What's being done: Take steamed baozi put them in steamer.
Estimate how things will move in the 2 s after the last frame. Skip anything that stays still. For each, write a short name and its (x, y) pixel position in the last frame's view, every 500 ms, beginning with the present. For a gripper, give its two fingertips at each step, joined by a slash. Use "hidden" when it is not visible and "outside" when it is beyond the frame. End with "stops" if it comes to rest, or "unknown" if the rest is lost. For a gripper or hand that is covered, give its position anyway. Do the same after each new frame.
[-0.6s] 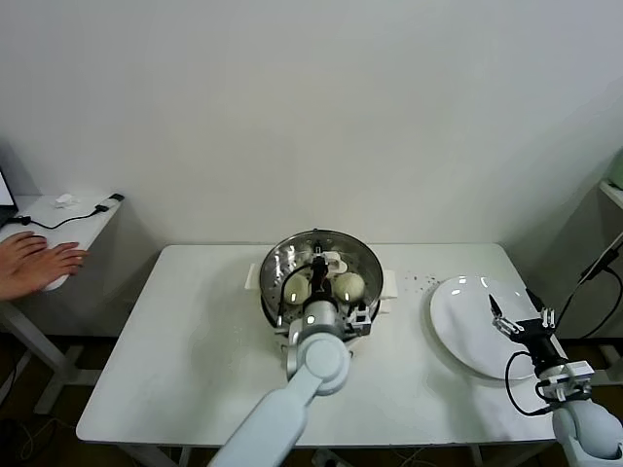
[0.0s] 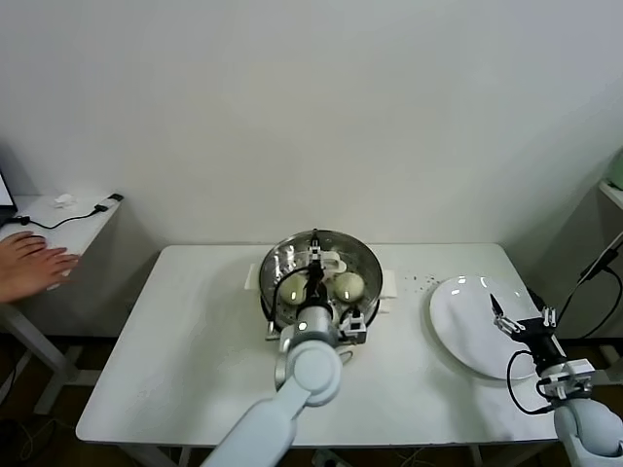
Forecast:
robot's left gripper: (316, 235)/(317, 255) (304, 235)/(311, 266) (231, 241)/(256, 269) (174, 281)/(215, 295) (143, 305)/(188, 308)
robot's right gripper: (526, 291)/(488, 297) (525, 292)/(488, 297) (521, 293)/(483, 299) (512, 290)/(474, 296) (514, 295)/(475, 301)

